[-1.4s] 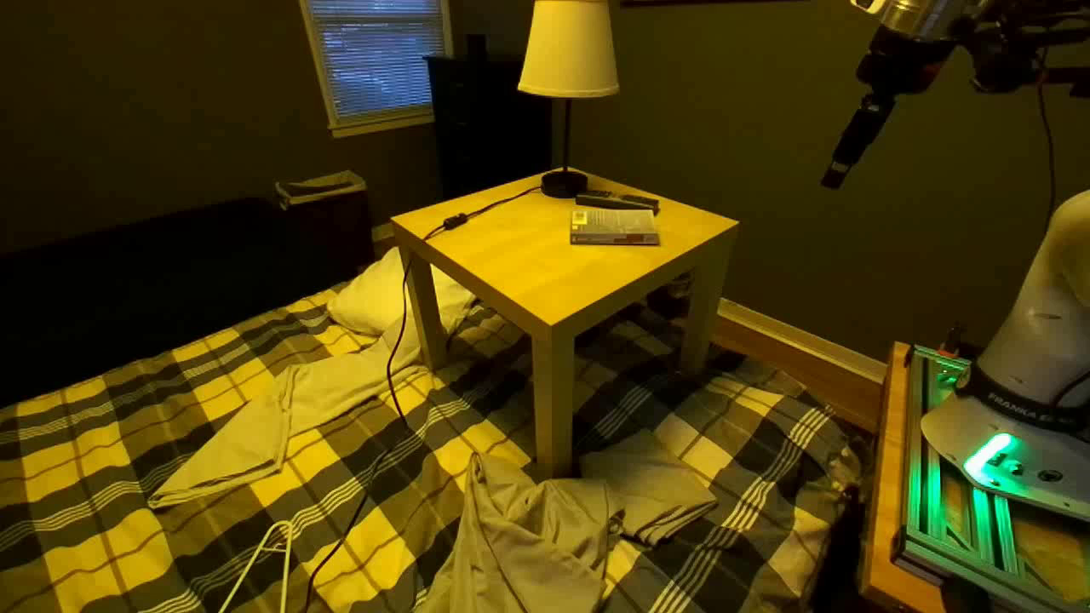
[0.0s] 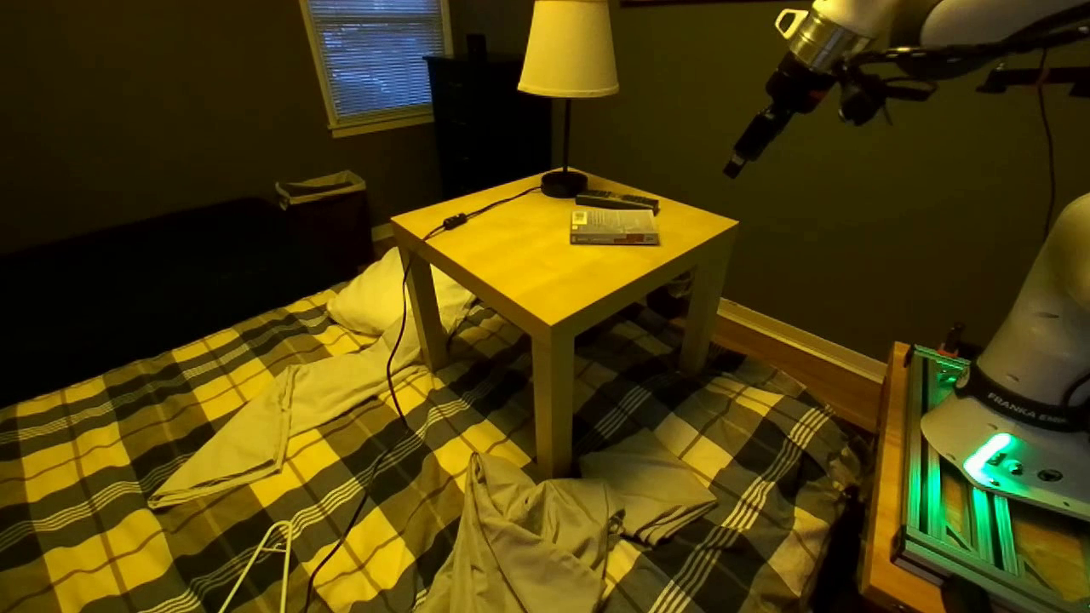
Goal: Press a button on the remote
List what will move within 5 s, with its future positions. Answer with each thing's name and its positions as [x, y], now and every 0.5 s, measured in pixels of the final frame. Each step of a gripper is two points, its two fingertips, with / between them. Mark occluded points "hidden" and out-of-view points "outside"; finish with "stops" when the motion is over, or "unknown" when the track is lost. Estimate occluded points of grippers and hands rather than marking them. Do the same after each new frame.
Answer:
gripper: [749, 160]/[730, 176] [703, 169]/[688, 177] [671, 177]/[669, 179] [655, 182]/[655, 183] [649, 187]/[649, 188] [645, 190]/[645, 191] [644, 190]/[644, 190] [643, 194]/[643, 194] stops

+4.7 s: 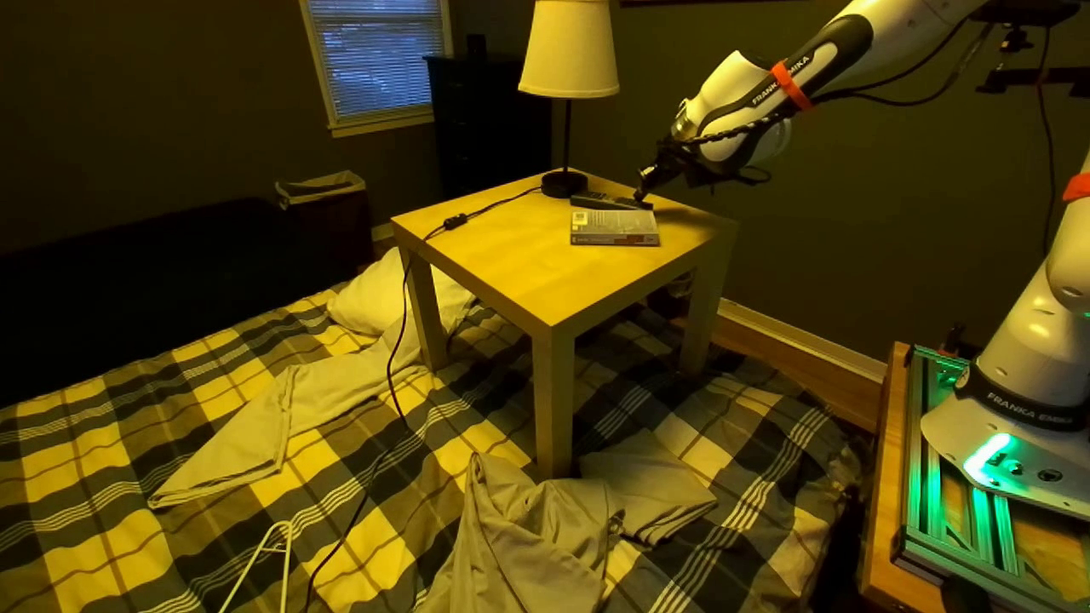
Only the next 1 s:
gripper: [637, 198]/[637, 198] [638, 198]/[637, 198] [638, 164]/[638, 165]

